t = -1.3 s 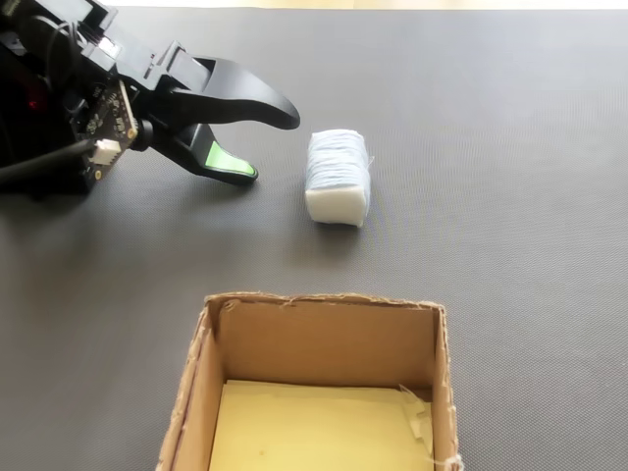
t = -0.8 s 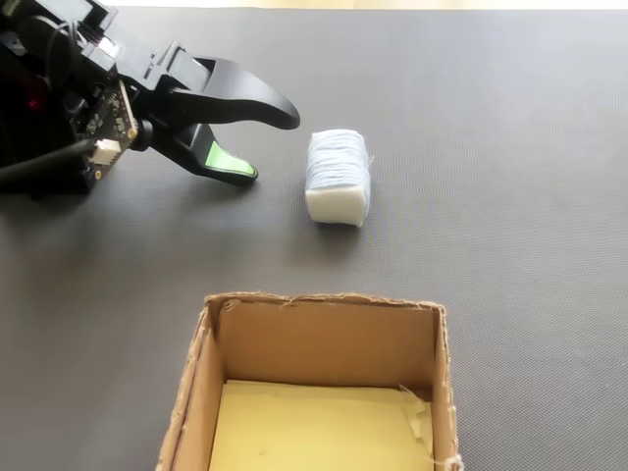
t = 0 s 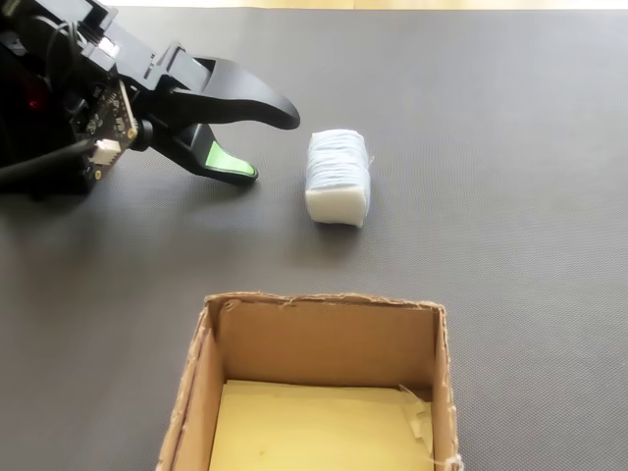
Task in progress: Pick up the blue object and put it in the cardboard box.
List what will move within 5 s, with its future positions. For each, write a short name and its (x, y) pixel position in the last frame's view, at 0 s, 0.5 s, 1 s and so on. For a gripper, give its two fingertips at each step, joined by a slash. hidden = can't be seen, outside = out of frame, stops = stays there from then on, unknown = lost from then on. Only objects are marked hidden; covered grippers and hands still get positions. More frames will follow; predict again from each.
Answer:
light blue yarn-wrapped foam block: (338, 178) (338, 178) (338, 178) (338, 178) (338, 178) (338, 178) (338, 178) (336, 178) (335, 177) (348, 166) (348, 154)
black robot gripper: (255, 176)/(296, 123) (255, 176)/(296, 123) (255, 176)/(296, 123) (256, 176)/(297, 123) (259, 173)/(301, 121) (263, 157)/(317, 111) (270, 148)/(334, 111) (285, 172)/(358, 148) (302, 187)/(375, 168) (323, 178)/(383, 152) (330, 170)/(380, 136)

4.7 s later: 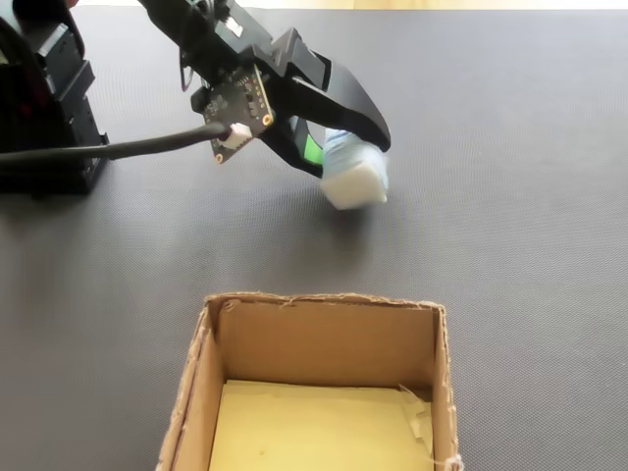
light blue yarn-wrapped foam block: (353, 162) (344, 149) (334, 137) (306, 183) (275, 297) (308, 468) stops
black robot gripper: (331, 174)/(386, 146) (329, 168)/(376, 130) (328, 162)/(367, 113) (301, 211)/(336, 162) (284, 276)/(314, 241) (319, 207)/(341, 138) (319, 139)/(348, 66) (284, 156)/(325, 98) (262, 176)/(302, 123) (253, 184)/(293, 133) (253, 184)/(293, 133)

